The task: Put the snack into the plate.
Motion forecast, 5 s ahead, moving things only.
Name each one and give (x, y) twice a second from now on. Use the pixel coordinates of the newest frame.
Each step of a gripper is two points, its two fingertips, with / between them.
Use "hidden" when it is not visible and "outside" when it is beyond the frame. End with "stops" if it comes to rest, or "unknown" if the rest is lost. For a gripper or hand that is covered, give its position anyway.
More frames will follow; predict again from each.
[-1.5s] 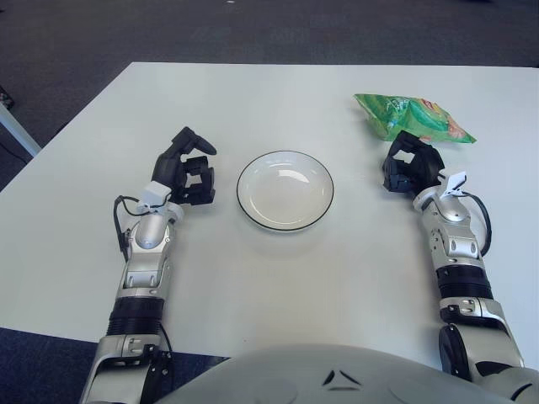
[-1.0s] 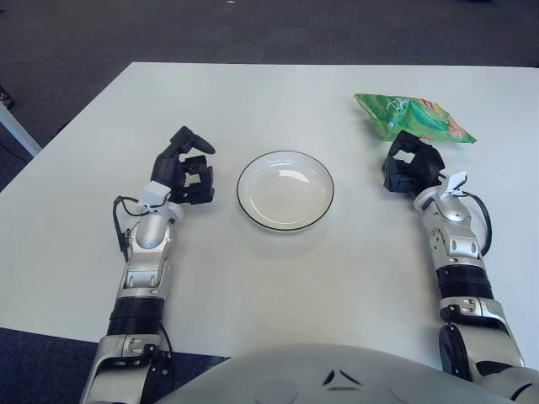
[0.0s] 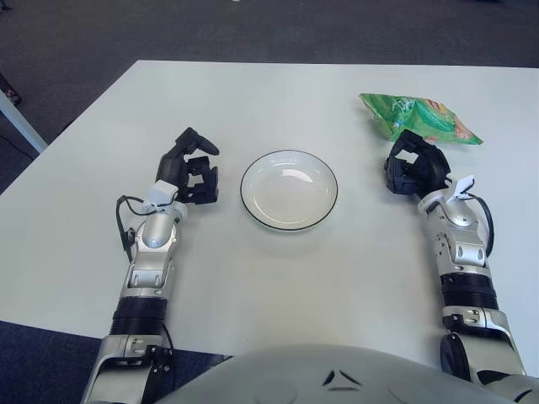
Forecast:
left gripper: (216, 167)/(219, 153) (217, 168)/(220, 154) (218, 168)/(221, 155) (219, 168)/(221, 156) (221, 169)/(224, 157) (221, 170)/(224, 157) (222, 171)/(224, 157) (224, 171)/(225, 157) (226, 172)/(227, 157) (229, 173)/(229, 157) (231, 174)/(230, 158)
right gripper: (388, 159)/(392, 153) (393, 153)/(397, 137) (398, 147)/(402, 121) (403, 141)/(407, 104) (419, 123)/(411, 77) (430, 107)/(423, 56) (422, 108)/(418, 56) (414, 113)/(411, 66) (405, 119)/(404, 76) (395, 123)/(399, 85) (393, 128)/(397, 93)

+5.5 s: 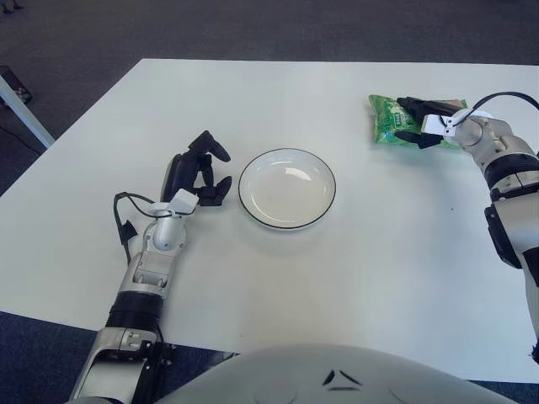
green chip bag: (419, 121) (410, 127) (403, 137) (404, 138) (407, 137) (411, 136) (416, 135) (417, 133) (412, 129) (399, 118) (384, 115)
right gripper: (394, 134)/(397, 100) (393, 138)/(386, 105) (393, 146)/(370, 114) (395, 147)/(374, 114) (401, 157)/(379, 118) (411, 165)/(383, 120) (415, 162)/(392, 119) (415, 151)/(404, 115) (416, 143)/(405, 109) (400, 140)/(398, 98) (382, 127)/(390, 91)

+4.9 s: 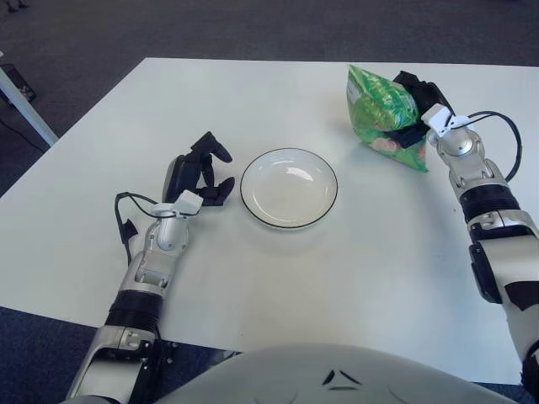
green chip bag: (387, 117) (372, 108) (366, 108) (358, 102) (347, 94) (336, 92) (320, 93) (308, 113) (302, 153) (304, 162) (311, 169)
right gripper: (384, 132)/(392, 92) (373, 107)/(385, 87) (368, 104)/(378, 85) (360, 96)/(370, 79) (349, 89)/(359, 71) (336, 96)/(349, 68) (332, 108)/(326, 62) (338, 130)/(301, 80) (339, 158)/(288, 129) (342, 164)/(287, 141) (348, 170)/(290, 153)

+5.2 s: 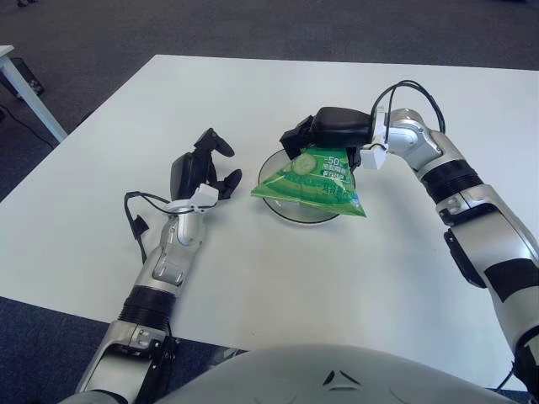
right gripper: (350, 173)/(292, 158) (355, 183)/(296, 167) (361, 188)/(295, 167) (368, 193)/(294, 168) (379, 184)/(297, 154) (395, 158)/(304, 117) (401, 136)/(313, 83) (393, 117)/(331, 52) (380, 93)/(357, 28) (382, 70)/(393, 19) (399, 47)/(408, 24)

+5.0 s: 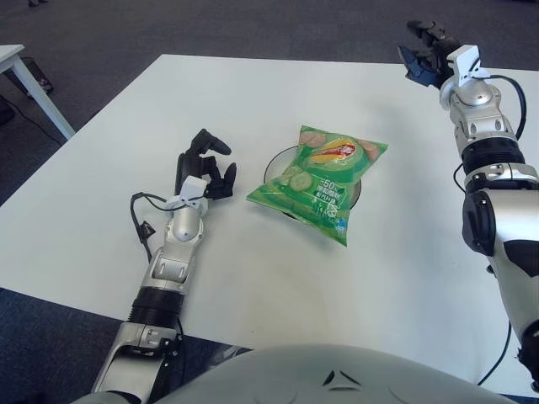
green chip bag: (319, 179) (319, 179) (319, 179) (317, 179) (314, 179) (312, 179) (309, 180) (306, 180) (300, 180) stops
left gripper: (234, 163)/(231, 153) (233, 163)/(230, 153) (232, 163)/(229, 153) (230, 163)/(228, 153) (227, 164)/(225, 154) (225, 164)/(223, 155) (221, 166)/(220, 157) (213, 166)/(214, 158) (198, 169)/(201, 162) (192, 167)/(195, 161) (191, 165)/(194, 160)
right gripper: (399, 47)/(408, 24) (397, 77)/(407, 52) (394, 106)/(407, 79) (394, 130)/(406, 108) (398, 147)/(404, 138) (400, 153)/(403, 146) (400, 156)/(403, 150) (392, 159)/(395, 153) (383, 158)/(385, 154) (377, 160)/(381, 155) (377, 158)/(381, 153)

